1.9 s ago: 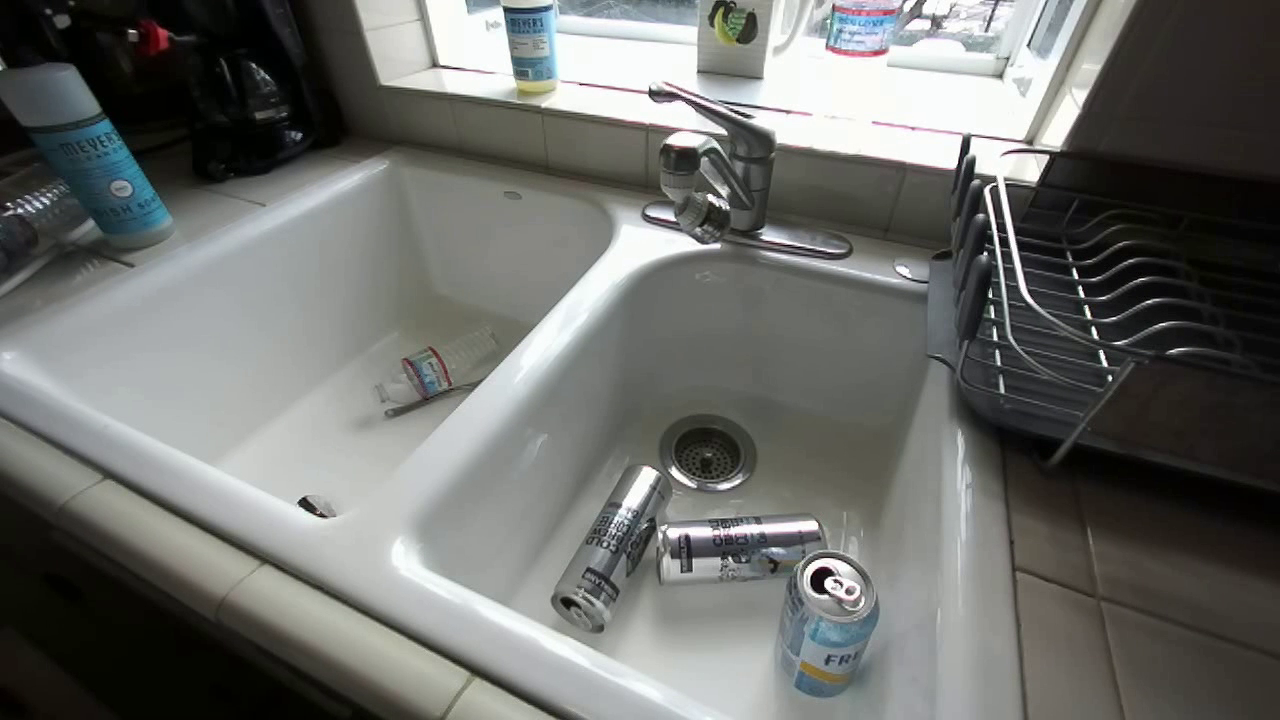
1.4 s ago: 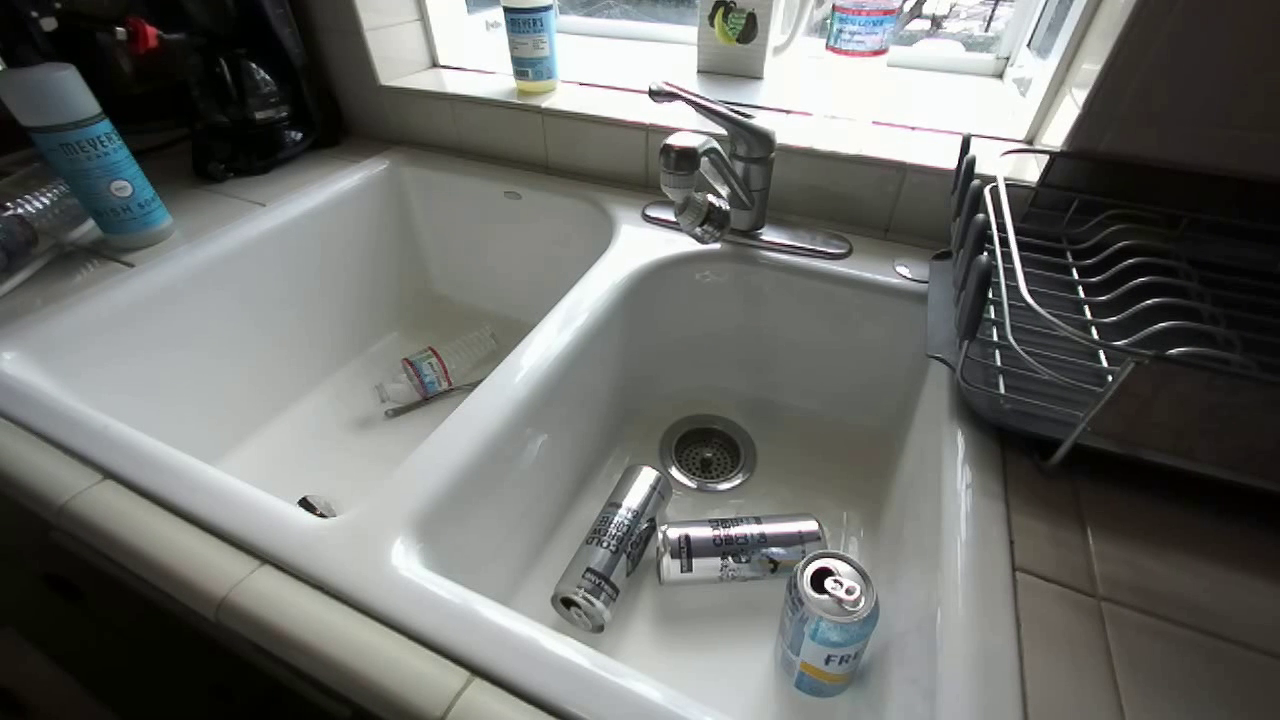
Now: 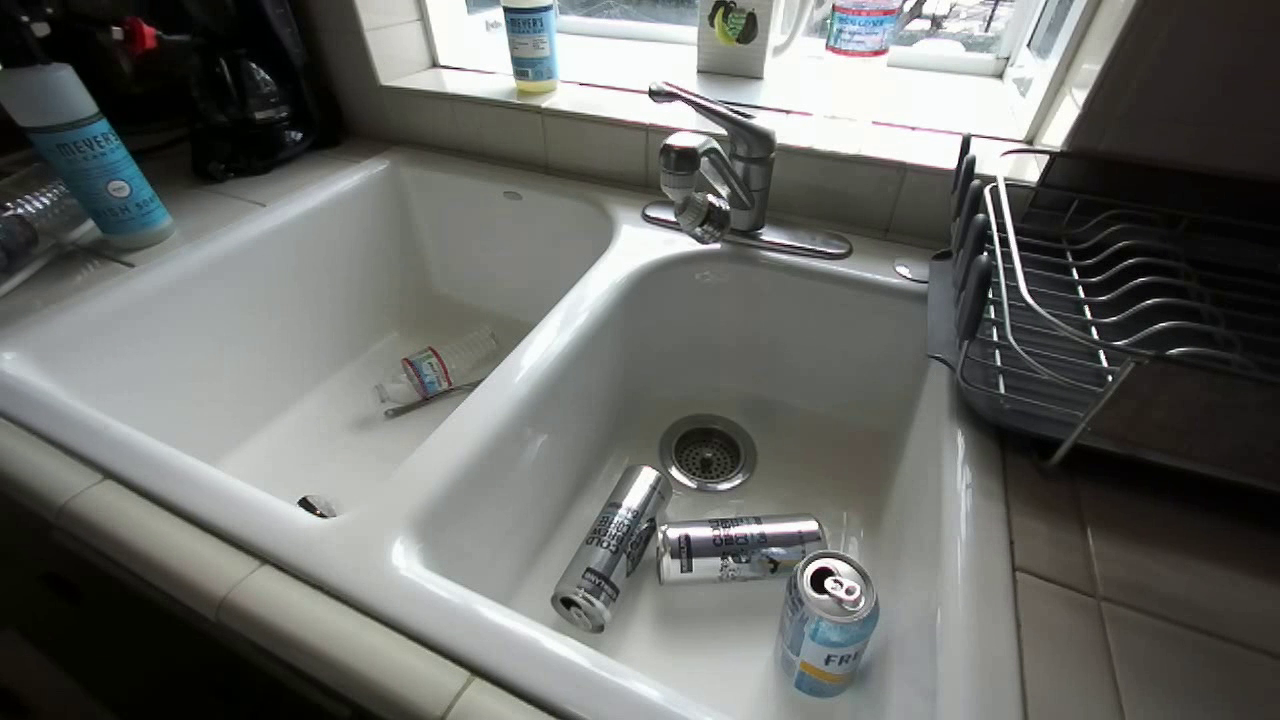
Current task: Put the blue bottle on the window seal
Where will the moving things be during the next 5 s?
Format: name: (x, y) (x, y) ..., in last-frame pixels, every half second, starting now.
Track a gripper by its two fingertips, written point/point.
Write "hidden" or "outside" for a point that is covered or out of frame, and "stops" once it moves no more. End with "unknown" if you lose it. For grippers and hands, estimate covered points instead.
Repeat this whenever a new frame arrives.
blue dish soap bottle: (86, 150) (92, 150) (94, 150) (96, 150) (97, 142) (91, 112) (116, 76) (208, 42) (281, 32) (291, 32) (416, 16)
black robot gripper: (4, 64)/(52, 38) (23, 60)/(48, 45) (26, 60)/(50, 46) (28, 60)/(52, 46) (30, 60)/(54, 46) outside outside outside outside outside outside

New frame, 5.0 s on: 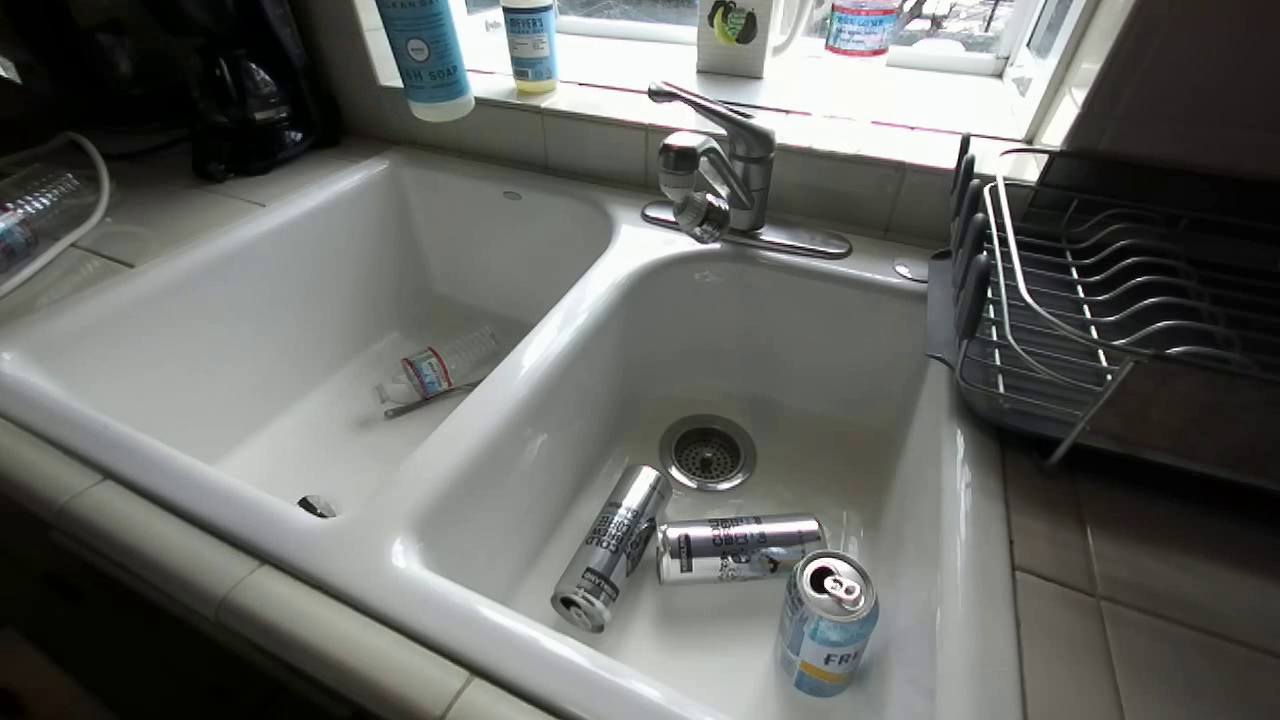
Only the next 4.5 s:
blue dish soap bottle: (416, 16) (529, 8) (582, 2) (604, 11) (627, 20) (648, 28) stops

